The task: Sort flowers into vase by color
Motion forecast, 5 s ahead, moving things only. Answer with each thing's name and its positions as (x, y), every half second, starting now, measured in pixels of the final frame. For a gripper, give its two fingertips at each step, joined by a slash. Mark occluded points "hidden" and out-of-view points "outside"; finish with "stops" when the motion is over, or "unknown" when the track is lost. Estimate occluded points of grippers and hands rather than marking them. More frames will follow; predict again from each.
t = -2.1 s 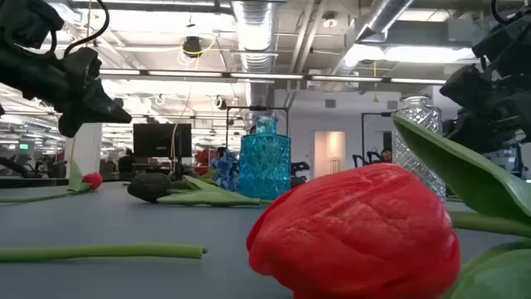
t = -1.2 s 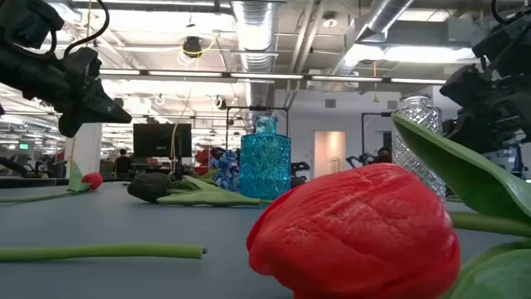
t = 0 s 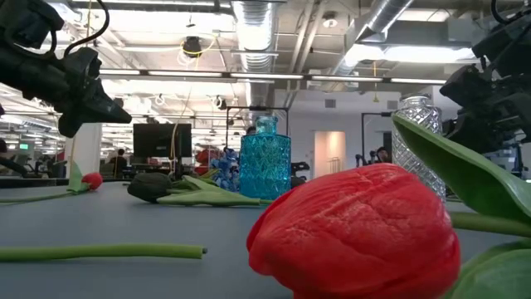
blue flower bunch: (215, 174) (215, 174) (215, 174) (215, 174) (215, 174) (215, 174) (215, 174) (215, 168) (241, 58) (253, 26) (259, 19)
robot's left gripper: (129, 121)/(129, 121) (136, 105)/(136, 105) (158, 61)/(158, 61) (178, 114)/(178, 114) (174, 146)/(174, 146) (166, 179)/(162, 181) (166, 192)/(161, 194) (161, 187)/(161, 187) (218, 86)/(218, 85) outside outside
robot's right gripper: (420, 159)/(418, 159) (413, 154)/(411, 154) (387, 83)/(386, 85) (386, 97)/(385, 98) (387, 96)/(385, 97) (388, 94)/(386, 95) (388, 94)/(386, 95) (395, 91)/(392, 91) (408, 83)/(404, 84) stops

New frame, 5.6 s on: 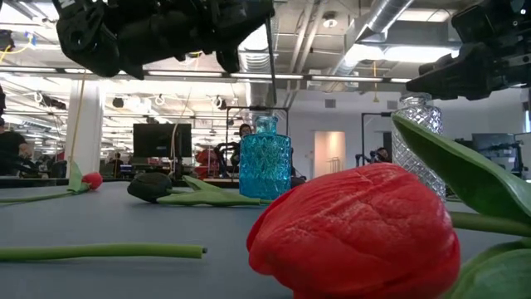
blue flower bunch: (267, 10) (262, 22) (266, 38) (270, 55) (273, 68) (273, 70) (278, 72) (276, 73) (275, 73) (278, 72) (280, 71)
robot's left gripper: (272, 11)/(272, 10) (266, 39)/(266, 38) (265, 64)/(265, 64) (263, 82)/(263, 79) (256, 102)/(254, 92) (203, 127)/(196, 124) (180, 134)/(176, 137) (216, 123)/(221, 124) (292, 138)/(297, 137) (355, 157)/(360, 157) (370, 183)/(380, 184)
robot's right gripper: (408, 85)/(404, 86) (409, 88)/(405, 89) (409, 88)/(405, 89) (409, 88)/(405, 89) (409, 91)/(405, 92) (409, 90)/(405, 92) (409, 90)/(405, 92) (409, 89)/(405, 90) (405, 91)/(402, 93) (410, 97)/(406, 99) (413, 94)/(409, 96)

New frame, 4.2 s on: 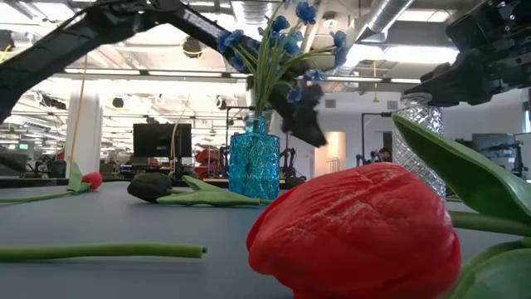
blue flower bunch: hidden hidden hidden hidden hidden hidden (390, 91) (344, 8) hidden hidden hidden
robot's left gripper: (321, 145)/(326, 144) (367, 171)/(373, 171) (374, 186)/(384, 185) (370, 207)/(381, 210) (367, 205)/(367, 205) (357, 155)/(357, 155) (336, 93)/(336, 93) (303, 22)/(303, 22) outside outside outside
robot's right gripper: (406, 96)/(403, 98) (413, 95)/(409, 96) (413, 94)/(409, 96) (417, 86)/(413, 88) (417, 85)/(413, 87) (432, 78)/(426, 81) (437, 91)/(431, 93) (430, 91)/(425, 93) (431, 89)/(426, 91) (405, 11)/(402, 15) outside

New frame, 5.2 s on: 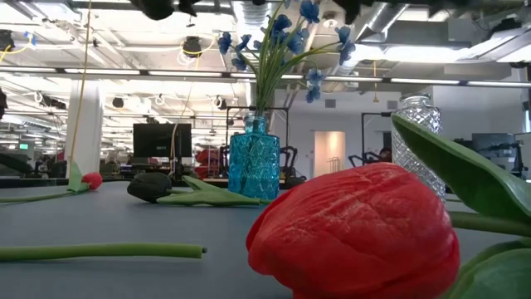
blue flower bunch: hidden hidden hidden hidden hidden hidden hidden (285, 3) (262, 5) (240, 8) (224, 13)
robot's left gripper: outside outside outside outside outside outside outside outside outside (211, 0)/(211, 0) (241, 31)/(241, 31)
robot's right gripper: outside outside outside outside (310, 1)/(310, 2) (305, 19)/(305, 19) (306, 17)/(305, 21) (324, 1)/(322, 9) (363, 20)/(360, 30) (360, 37)/(358, 45) (355, 44)/(353, 52)

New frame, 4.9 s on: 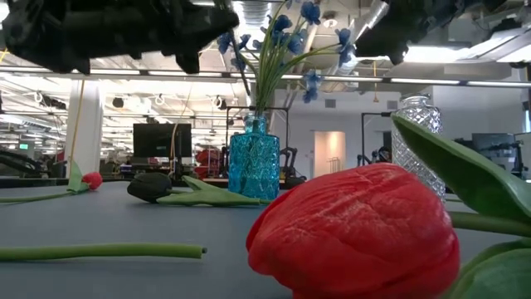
blue flower bunch: (222, 10) (235, 26) (248, 42) (255, 52) (253, 55) stops
robot's left gripper: (238, 21)/(238, 21) (247, 57)/(247, 56) (265, 87)/(265, 86) (259, 100)/(259, 97) (208, 101)/(198, 92) (147, 113)/(133, 109) (157, 56)/(146, 48) (166, 81)/(156, 74) (160, 90)/(147, 82) (159, 90)/(145, 82) (161, 82)/(148, 73)
robot's right gripper: (356, 46)/(354, 54) (355, 44)/(354, 52) (356, 46)/(354, 53) (360, 53)/(358, 59) (360, 53)/(358, 60) (373, 15)/(366, 29) (348, 12)/(339, 32) (290, 163)/(293, 166) (289, 184)/(294, 182) (305, 212)/(309, 209) (307, 199)/(307, 199)

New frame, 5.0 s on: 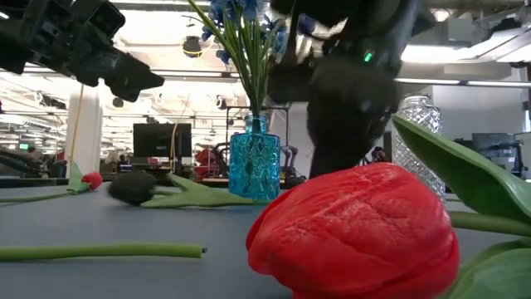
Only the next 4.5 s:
black tulip: (202, 194) (282, 15) hidden hidden hidden hidden hidden hidden hidden hidden
robot's left gripper: (161, 82)/(148, 73) (160, 81)/(147, 72) outside outside outside outside outside outside outside outside
robot's right gripper: (307, 199)/(307, 199) (272, 15)/(272, 15) outside outside outside outside outside outside outside (382, 23)/(373, 34)

